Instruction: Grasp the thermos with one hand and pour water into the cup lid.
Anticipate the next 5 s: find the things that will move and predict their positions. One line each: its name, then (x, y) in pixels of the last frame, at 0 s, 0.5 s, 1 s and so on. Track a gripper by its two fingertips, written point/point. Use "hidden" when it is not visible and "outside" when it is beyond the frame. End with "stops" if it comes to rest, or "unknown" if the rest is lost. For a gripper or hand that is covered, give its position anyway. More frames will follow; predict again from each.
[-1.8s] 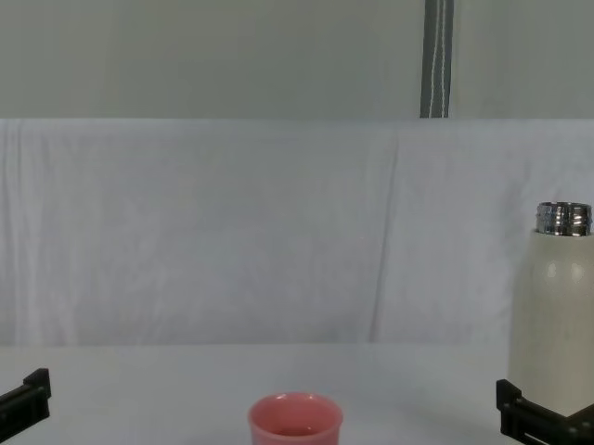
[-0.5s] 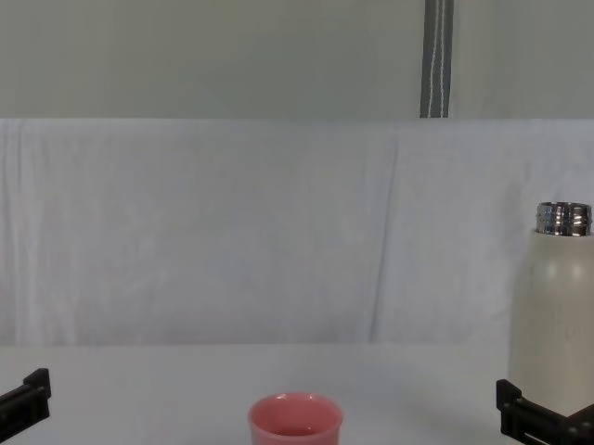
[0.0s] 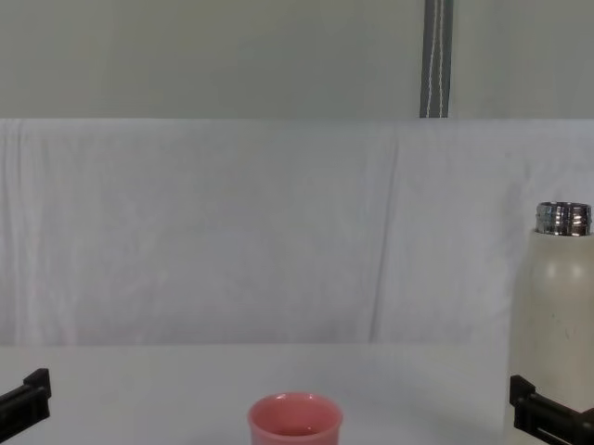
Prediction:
cream thermos bottle: (556, 350) (556, 350) (556, 350) (556, 350) (556, 350) (556, 350) (556, 350) (556, 350) (555, 350) (555, 350) (548, 335)
right gripper: (515, 388)/(592, 378) (522, 384)/(592, 374) (523, 375)/(592, 365) (524, 365)/(592, 356) (523, 358)/(592, 350) (522, 353)/(592, 344) (518, 350)/(592, 341) (508, 346)/(592, 337) (509, 346)/(592, 337) (510, 346)/(592, 337) (503, 332)/(592, 325)

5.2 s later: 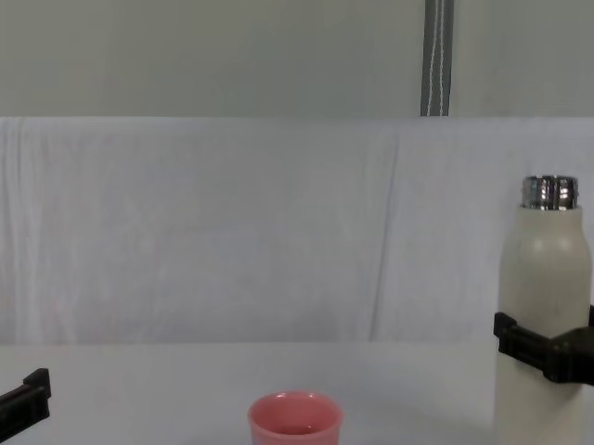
cream thermos bottle: (544, 325) (532, 297) (509, 284) (486, 272) (464, 283) (443, 309) (433, 333) (444, 341) (444, 337) (429, 335) (429, 343)
right gripper: (499, 324)/(592, 316) (487, 299)/(582, 288) (467, 299)/(551, 265) (446, 299)/(521, 241) (432, 317)/(490, 244) (421, 349)/(460, 264) (421, 375)/(441, 283) (435, 385)/(447, 291) (437, 383)/(444, 289) (424, 379)/(428, 284) (424, 387)/(422, 292)

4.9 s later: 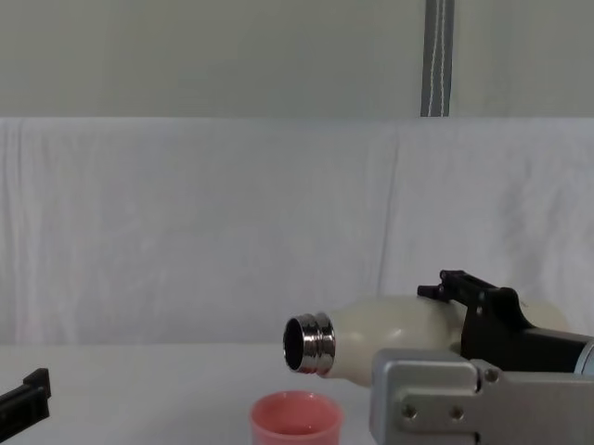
cream thermos bottle: (428, 342) (432, 346) (443, 335) (451, 326) (451, 323) (449, 324) (447, 323) (445, 321) (436, 312) (427, 299) (444, 280)
right gripper: (423, 387)/(422, 291) (427, 390)/(423, 295) (439, 380)/(433, 284) (448, 370)/(440, 275) (448, 368)/(441, 272) (445, 369)/(438, 273) (443, 367)/(437, 272) (441, 366)/(436, 270) (430, 356)/(432, 261) (415, 344)/(436, 251) (417, 320)/(464, 236)

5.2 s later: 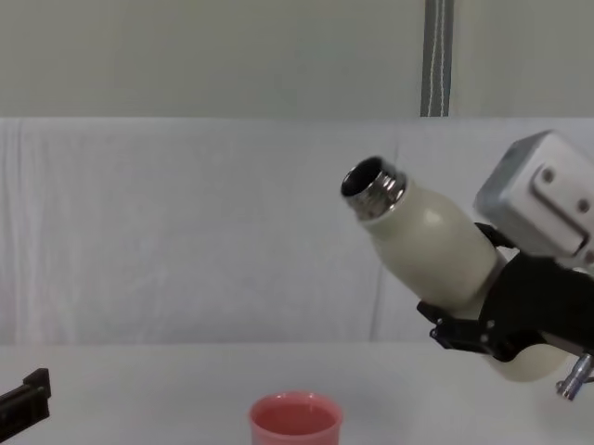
cream thermos bottle: (457, 271) (483, 261) (509, 273) (524, 286) (532, 284) (539, 278) (545, 273) (552, 295) (556, 313) (555, 325) (558, 336)
right gripper: (422, 308)/(480, 229) (438, 289)/(520, 234) (465, 289)/(557, 260) (480, 295)/(574, 275) (488, 292)/(582, 276) (494, 286)/(588, 273) (500, 280)/(592, 271) (507, 300)/(592, 291) (511, 316)/(592, 307) (511, 326)/(592, 318) (513, 334)/(592, 327)

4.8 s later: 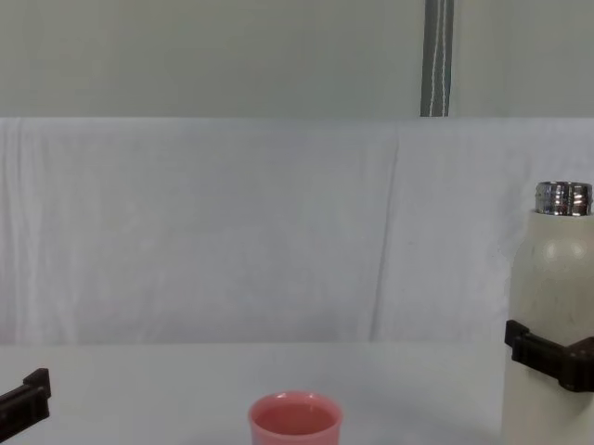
cream thermos bottle: (555, 333) (563, 341) (567, 346) (567, 348) (567, 349) stops
right gripper: (510, 332)/(592, 324) (517, 337)/(592, 330) (522, 341)/(592, 334) (522, 342)/(592, 336) (522, 344)/(592, 337) (521, 344)/(592, 337) (521, 342)/(592, 336) (523, 339)/(592, 331) (526, 337)/(592, 329) (531, 342)/(592, 333) (537, 347)/(592, 336)

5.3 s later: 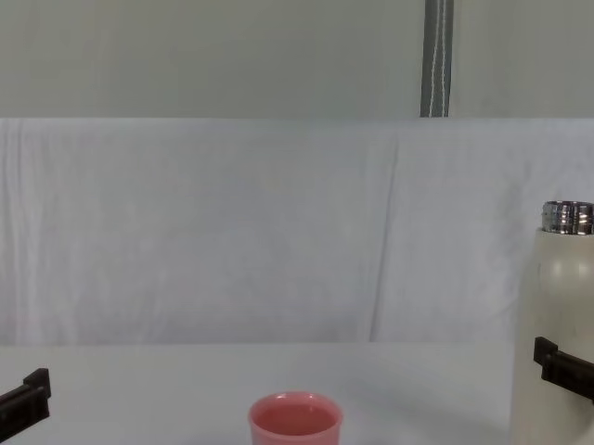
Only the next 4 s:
right gripper: (540, 350)/(592, 338) (540, 368)/(592, 354) (540, 387)/(592, 369) (521, 404)/(589, 381) (491, 419)/(569, 392) (476, 426)/(554, 399) (470, 429)/(547, 402) stops

